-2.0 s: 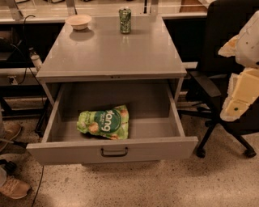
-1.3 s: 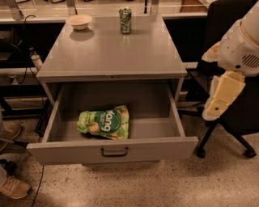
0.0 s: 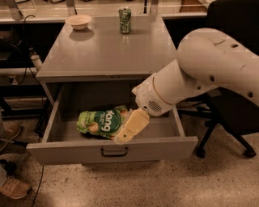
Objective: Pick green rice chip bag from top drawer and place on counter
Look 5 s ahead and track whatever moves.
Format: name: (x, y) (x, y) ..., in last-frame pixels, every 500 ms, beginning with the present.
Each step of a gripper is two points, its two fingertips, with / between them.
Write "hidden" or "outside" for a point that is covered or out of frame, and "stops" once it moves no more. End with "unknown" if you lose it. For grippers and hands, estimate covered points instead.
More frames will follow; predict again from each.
robot gripper: (117, 142)/(133, 91) (114, 136)/(129, 88) (108, 121)/(125, 78) (100, 116)/(116, 77) (96, 117)/(114, 80) (92, 121)/(111, 83) (87, 124)/(105, 85) (84, 125)/(100, 90) (83, 127)/(98, 92) (84, 132)/(100, 98) (86, 135)/(103, 103)

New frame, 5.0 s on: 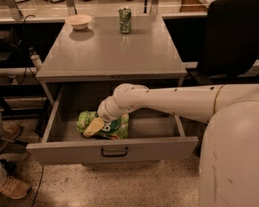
green rice chip bag: (104, 123) (104, 124) (108, 122) (113, 117) (118, 112) (127, 109) (134, 108) (136, 100) (143, 84) (144, 64) (140, 46)
robot gripper: (86, 135)/(103, 103) (90, 130)/(102, 108) (96, 122)/(105, 106) (103, 114)/(111, 101) (109, 105)/(117, 96) (118, 101)/(126, 92) (126, 99)/(134, 90) (129, 91)/(137, 83) (135, 75)/(144, 68) (138, 54)/(147, 47) (134, 36)/(143, 30)

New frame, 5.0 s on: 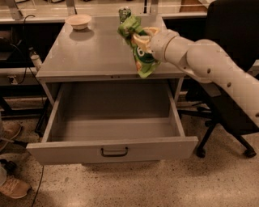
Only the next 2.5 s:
green rice chip bag: (140, 46) (132, 43) (125, 43) (122, 46) (117, 52) (117, 52)
robot gripper: (134, 36)/(143, 30) (125, 32)/(133, 26) (116, 33)/(124, 26) (111, 38)/(122, 28) (104, 49)/(121, 29) (109, 53)/(134, 28)

